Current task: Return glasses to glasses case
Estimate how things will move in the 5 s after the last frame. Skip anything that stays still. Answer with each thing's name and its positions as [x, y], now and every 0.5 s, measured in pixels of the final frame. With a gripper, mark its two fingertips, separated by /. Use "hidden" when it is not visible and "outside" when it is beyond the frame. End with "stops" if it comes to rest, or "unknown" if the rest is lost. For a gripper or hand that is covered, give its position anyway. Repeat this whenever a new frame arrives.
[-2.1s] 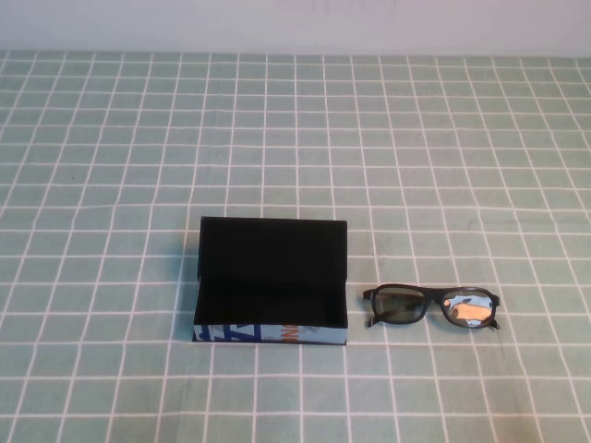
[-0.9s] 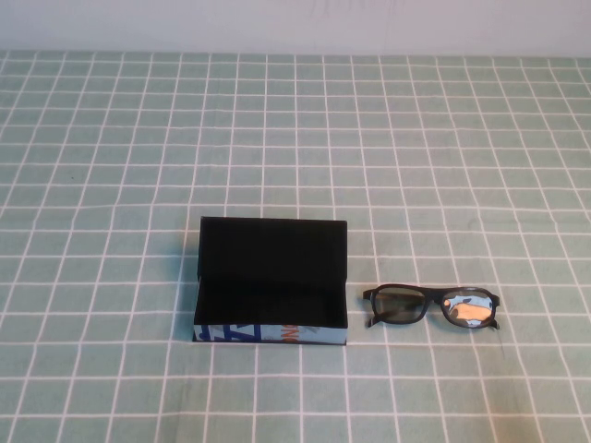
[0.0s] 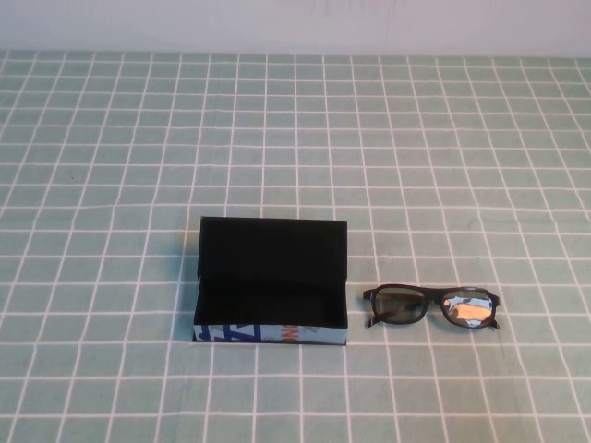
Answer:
black-framed glasses: [431, 306] [431, 306] [431, 306] [431, 306] [431, 306] [431, 306] [432, 306] [418, 272] [394, 214] [334, 254] [280, 292]
robot's right gripper: outside outside outside outside [534, 210]/[534, 210] [454, 297]/[457, 287] [432, 308]/[441, 273] [438, 301]/[439, 298] [409, 227]/[409, 226] [287, 248]/[287, 246] [279, 293]/[279, 291]

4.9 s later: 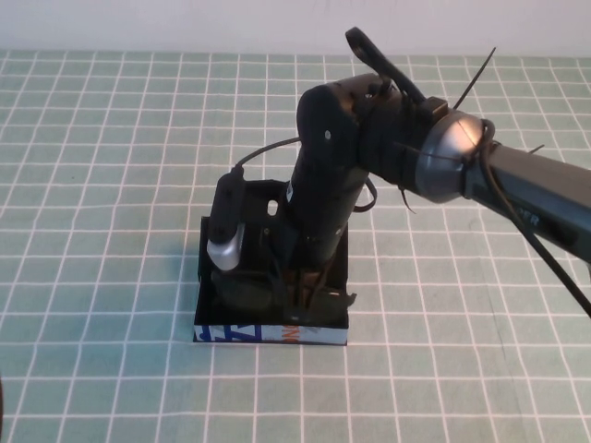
black-framed glasses: [283, 297] [274, 291] [272, 307] [272, 307] [272, 307] [272, 310] [270, 318] [270, 318] hidden hidden hidden
black glasses case with printed side: [272, 281] [272, 281] [272, 281] [272, 282] [272, 282] [272, 285] [272, 293] [269, 299] [266, 314] stops
robot's left gripper: outside outside outside [111, 335]/[111, 336] [227, 345]/[227, 345] [236, 351]/[236, 351] [235, 354]/[235, 354] [233, 348]/[233, 348] [232, 343]/[232, 344] [236, 362]/[236, 362] [179, 418]/[179, 418]
robot's right gripper: [283, 299]/[283, 297] [275, 294]/[275, 289] [265, 264]/[267, 256] [290, 175]/[290, 175] [299, 182]/[299, 182] [299, 217]/[299, 217] [291, 231]/[291, 231] [255, 237]/[255, 237] [241, 267]/[241, 267] [263, 298]/[263, 298] [279, 183]/[279, 183]

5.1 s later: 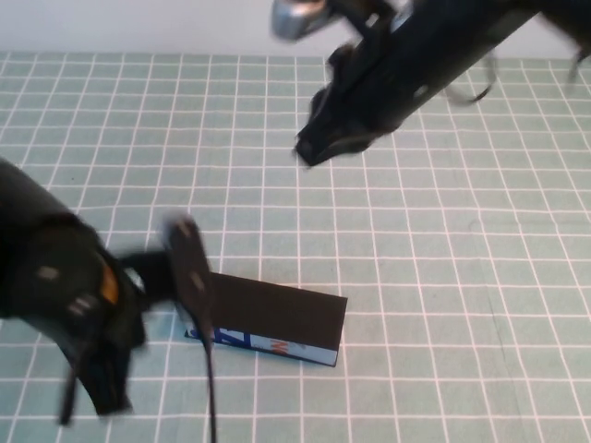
robot's left gripper: [138, 359]/[138, 359] outside outside outside outside outside outside outside outside stops
robot's right gripper: [306, 157]/[306, 157] [481, 60]/[481, 60] outside outside outside outside outside outside outside outside outside

